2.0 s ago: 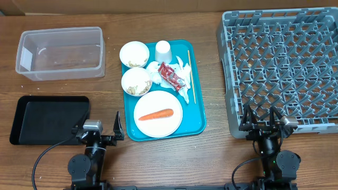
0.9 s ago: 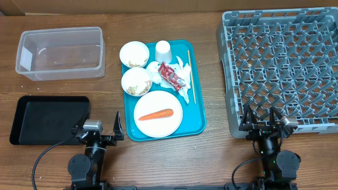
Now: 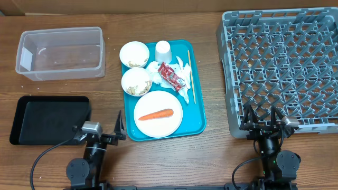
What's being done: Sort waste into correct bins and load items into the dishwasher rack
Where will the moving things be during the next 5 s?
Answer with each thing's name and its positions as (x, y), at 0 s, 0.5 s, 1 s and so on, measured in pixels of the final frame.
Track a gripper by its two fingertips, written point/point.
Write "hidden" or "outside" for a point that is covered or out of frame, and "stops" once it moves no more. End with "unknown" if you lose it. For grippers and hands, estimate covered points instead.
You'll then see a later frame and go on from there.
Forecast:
orange carrot: (157, 115) (157, 115) (157, 115) (157, 115) (157, 115) (157, 115) hidden hidden (98, 99) (60, 109) (64, 134)
robot's left gripper: (92, 107)/(120, 111) (123, 111)/(145, 134) (149, 88)/(154, 117) (143, 82)/(164, 96) (144, 101)/(166, 116) (144, 108)/(162, 125) (157, 113)/(165, 122) (149, 115)/(152, 118) (119, 86)/(124, 87) (50, 109)/(53, 105) (50, 131)/(59, 105)

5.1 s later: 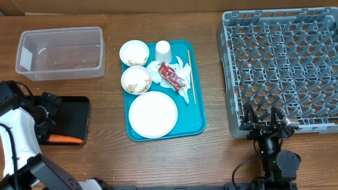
pale pink bowl: (136, 80) (136, 80) hidden hidden hidden hidden hidden (84, 88) (70, 103) (65, 103) (65, 102)
robot's left gripper: (52, 129)/(61, 103) (116, 85)/(139, 80) (139, 80)/(157, 82) (141, 81)/(155, 84) (140, 85)/(156, 88) (145, 85)/(151, 87) (148, 83)/(148, 83) (114, 77)/(114, 77) (70, 95)/(70, 94) (59, 98)/(59, 98) (57, 96)/(57, 96)

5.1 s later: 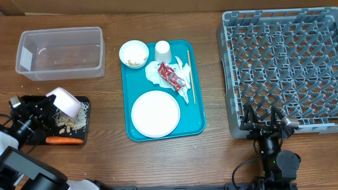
pale pink bowl: (65, 102) (64, 97) (75, 89) (120, 73) (133, 71) (136, 77) (140, 80) (140, 80) (139, 80) stops
robot's left gripper: (55, 97)/(55, 97) (50, 96)/(50, 96) (70, 84)/(70, 84) (135, 74)/(135, 74) (144, 79)/(145, 79) (139, 75)/(152, 77) (136, 50)/(156, 56) (133, 56)/(150, 59) (140, 60)/(153, 65) (139, 57)/(150, 61) (142, 58)/(147, 60)

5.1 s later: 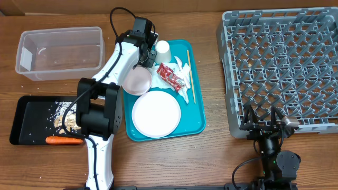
white bowl: hidden (135, 44) (123, 42) (51, 58) (43, 91) (51, 104) (55, 104) (54, 99) (55, 96) (73, 68) (107, 36)
robot's left gripper: (142, 58)/(147, 60) (148, 43)/(148, 43) (131, 35)/(131, 35) (53, 42)/(54, 42) (39, 74)/(39, 73) (38, 96)/(38, 96) (40, 98)/(40, 98) (35, 93)/(35, 93) (36, 93)/(36, 93) (56, 64)/(56, 64) (112, 28)/(112, 28)

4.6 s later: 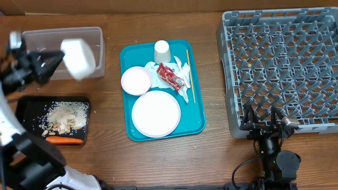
white bowl: (78, 59) (115, 31) (127, 38) (134, 48) (138, 54) hidden (137, 53) stops
red wrapper: (171, 77) (171, 77) (171, 77) (171, 77) (171, 77) (171, 77) (171, 77) (171, 77) (171, 77) (171, 78) (162, 76)
robot's left gripper: (65, 51)/(65, 51) (121, 23)/(121, 23) (135, 33)/(135, 33) (137, 46)/(149, 44) (138, 57)/(148, 56) (149, 80)/(175, 80) (161, 83)/(182, 78) (163, 85)/(182, 77) (166, 85)/(182, 79) (166, 88)/(179, 82) (171, 86)/(171, 86)

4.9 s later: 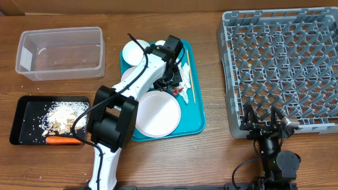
red wrapper: (171, 81) (129, 57) (84, 44) (63, 59) stops
robot's left gripper: (168, 88)/(173, 86) (169, 73)/(169, 72) (69, 42)/(73, 37) (55, 54)/(72, 32) (141, 63)/(167, 59) (163, 82)/(183, 84) (167, 86)/(185, 90) (171, 84)/(189, 89) (169, 88)/(186, 92) (173, 88)/(175, 89) (173, 83)/(173, 83)

